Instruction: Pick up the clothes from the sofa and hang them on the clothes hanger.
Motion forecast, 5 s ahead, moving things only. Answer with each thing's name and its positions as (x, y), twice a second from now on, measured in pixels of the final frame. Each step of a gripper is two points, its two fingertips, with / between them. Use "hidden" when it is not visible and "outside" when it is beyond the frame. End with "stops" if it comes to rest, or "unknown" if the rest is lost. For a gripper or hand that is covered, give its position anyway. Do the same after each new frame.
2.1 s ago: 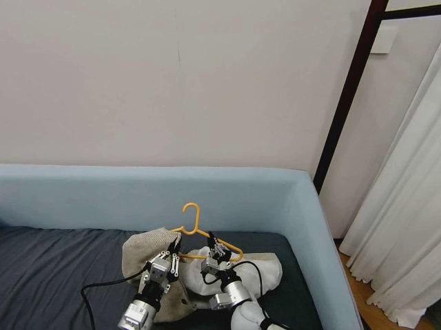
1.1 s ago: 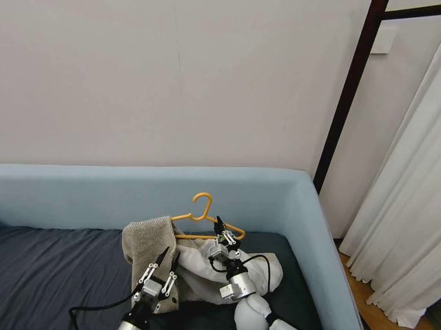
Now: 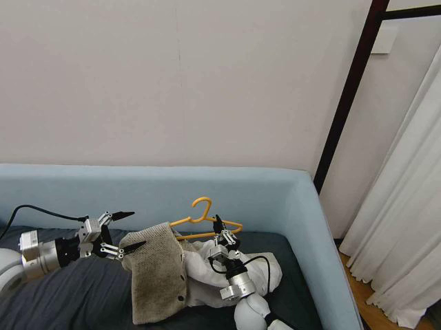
beige knit jacket: (189, 273) (188, 275) (190, 277) (191, 278) (188, 277) (186, 276) (184, 277) (181, 278) stops
yellow clothes hanger: (190, 225) (187, 228) (189, 227) (189, 226) (184, 223) (180, 221) (178, 223) (175, 225) (173, 227) stops
robot's left gripper: (133, 214)/(144, 241) (152, 220)/(159, 245) (166, 231)/(167, 251) (171, 235)/(171, 241) (166, 236)/(166, 238) (157, 229)/(157, 230) (153, 227)/(153, 229) (149, 233)/(149, 235) (150, 237)/(150, 239) stops
robot's right gripper: (217, 218)/(216, 219) (214, 218)/(213, 219) (214, 215)/(213, 215) (216, 213)/(215, 214) (215, 215)/(213, 216) (246, 220)/(230, 224) (266, 242)/(245, 241) (250, 243)/(233, 249) (251, 258)/(236, 271) (248, 251)/(233, 263) (247, 256)/(236, 268)

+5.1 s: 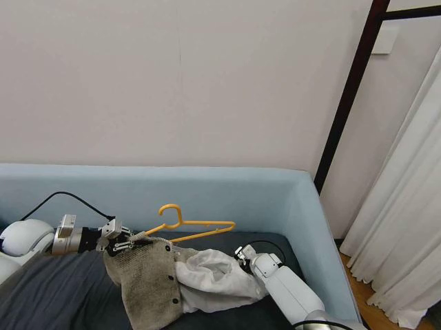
beige knit jacket: (179, 280) (180, 281) (180, 279) (185, 271) (189, 262) (190, 251) (191, 241) (192, 231) (193, 221) (186, 229) (177, 242)
yellow clothes hanger: (173, 229) (173, 229) (173, 228) (174, 227) (175, 226) (175, 224) (176, 216) (177, 199) (178, 182) (175, 187) (170, 198)
robot's left gripper: (150, 239)/(150, 241) (150, 240)/(150, 241) (148, 239)/(148, 241) (147, 239)/(147, 241) (152, 239)/(152, 241) (147, 231)/(147, 232) (154, 229)/(154, 230) (163, 206)/(164, 207) (159, 192)/(160, 194) (151, 190)/(152, 192) (145, 210)/(146, 212)
robot's right gripper: (247, 257)/(236, 268) (248, 267)/(245, 270) (247, 254)/(247, 254) (251, 234)/(251, 234) (257, 185)/(257, 185) (263, 169)/(263, 169) (254, 172)/(254, 172) (241, 213)/(241, 213) (214, 267)/(209, 274) (235, 227)/(216, 244) (235, 196)/(208, 209)

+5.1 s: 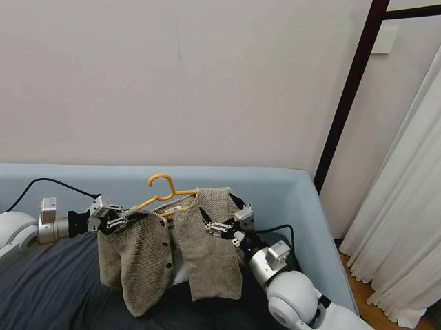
beige knit jacket: (176, 244) (178, 241) (178, 240) (179, 238) (180, 237) (180, 234) (180, 230) (178, 228) (178, 228) (177, 229) (172, 230)
yellow clothes hanger: (169, 201) (172, 201) (174, 199) (175, 197) (176, 196) (175, 193) (174, 190) (172, 187) (171, 187) (170, 186) (167, 190)
robot's left gripper: (144, 212)/(144, 214) (148, 214)/(149, 216) (150, 213)/(151, 214) (154, 211)/(154, 212) (154, 210)/(154, 211) (153, 207)/(153, 209) (152, 201)/(153, 202) (150, 198)/(151, 199) (151, 195)/(152, 196) (149, 198)/(149, 199) (144, 200)/(145, 202)
robot's right gripper: (230, 196)/(203, 208) (210, 197)/(188, 202) (212, 192)/(189, 196) (208, 195)/(195, 198) (210, 196)/(203, 197) (205, 197)/(205, 197) (193, 201)/(193, 201) (197, 206)/(196, 206) (202, 208)/(201, 209) (176, 203)/(160, 216) (218, 184)/(195, 206)

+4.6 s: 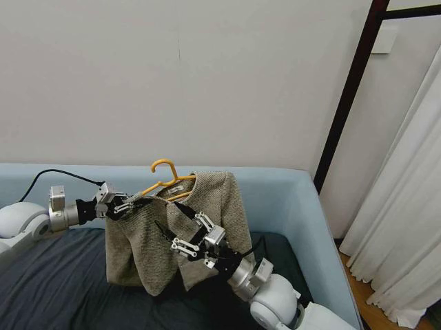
beige knit jacket: (177, 230) (172, 233) (174, 245) (175, 247) (176, 248) (176, 249) (178, 250) (184, 243) (189, 236) (199, 229) (217, 223)
yellow clothes hanger: (170, 186) (167, 193) (170, 203) (171, 207) (173, 209) (175, 210) (177, 211) (184, 201) (192, 191) (199, 181) (200, 172)
robot's left gripper: (148, 198)/(149, 199) (144, 202)/(145, 204) (145, 210)/(146, 212) (146, 215)/(147, 217) (149, 214)/(149, 216) (150, 214)/(150, 216) (152, 213)/(153, 215) (154, 200)/(155, 209) (144, 189)/(145, 214) (149, 182)/(167, 199) (152, 200)/(176, 208)
robot's right gripper: (178, 205)/(161, 223) (226, 181)/(204, 202) (231, 173)/(217, 192) (218, 186)/(209, 206) (218, 198)/(211, 219) (217, 206)/(214, 220) (221, 223)/(221, 225) (224, 220)/(224, 222) (226, 218)/(226, 220) (243, 195)/(242, 197) (240, 193)/(239, 194)

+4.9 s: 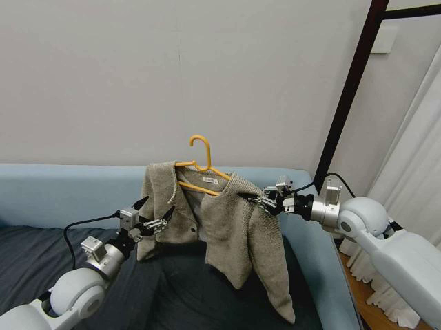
beige knit jacket: (219, 221) (209, 230) (212, 223) (205, 222) (204, 217) (208, 208) (223, 192) (279, 169) (351, 144) (373, 142) (391, 151)
yellow clothes hanger: (201, 171) (196, 174) (198, 170) (195, 167) (194, 162) (197, 152) (225, 128) (293, 96) (376, 58) (411, 57) (421, 71)
robot's left gripper: (149, 198)/(173, 207) (157, 199)/(178, 205) (169, 197)/(176, 198) (181, 198)/(181, 198) (192, 211)/(192, 211) (174, 203)/(180, 205) (148, 215)/(169, 216) (136, 221)/(164, 220) (131, 219)/(159, 217) (134, 217)/(162, 216) (136, 215)/(164, 214)
robot's right gripper: (242, 192)/(241, 193) (239, 193)/(238, 195) (239, 191)/(239, 192) (234, 189)/(233, 190) (233, 181)/(232, 182) (236, 173)/(235, 175) (256, 158)/(254, 159) (311, 126)/(308, 126) (391, 90)/(387, 90) (435, 86)/(431, 86) (440, 97)/(436, 98)

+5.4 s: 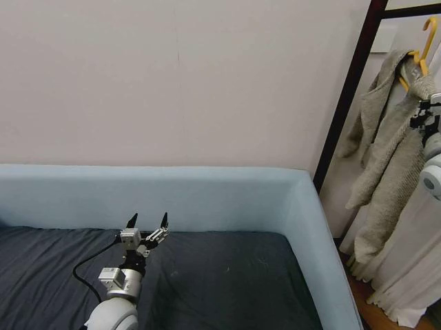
beige knit jacket: (391, 146) (385, 133) (379, 121) (375, 118) (373, 124) (366, 130) (356, 137) (357, 124) (362, 116) stops
yellow clothes hanger: (416, 63) (408, 53) (404, 41) (403, 37) (399, 43) (395, 46) (390, 47) stops
robot's left gripper: (137, 215)/(164, 214) (136, 216)/(163, 215) (137, 216)/(164, 215) (136, 216)/(163, 214) (137, 217)/(164, 216) (135, 218)/(162, 217) (135, 220)/(162, 219) (130, 218)/(159, 214) (134, 240)/(165, 237) (121, 261)/(150, 253) (114, 261)/(144, 253)
robot's right gripper: (431, 95)/(427, 96) (415, 87)/(411, 88) (414, 72)/(411, 73) (408, 68)/(404, 68) (404, 72)/(400, 72) (394, 72)/(391, 72) (393, 65)/(372, 66) (352, 70)/(320, 72) (295, 181)/(267, 189) (333, 228)/(303, 232) (353, 234)/(320, 236)

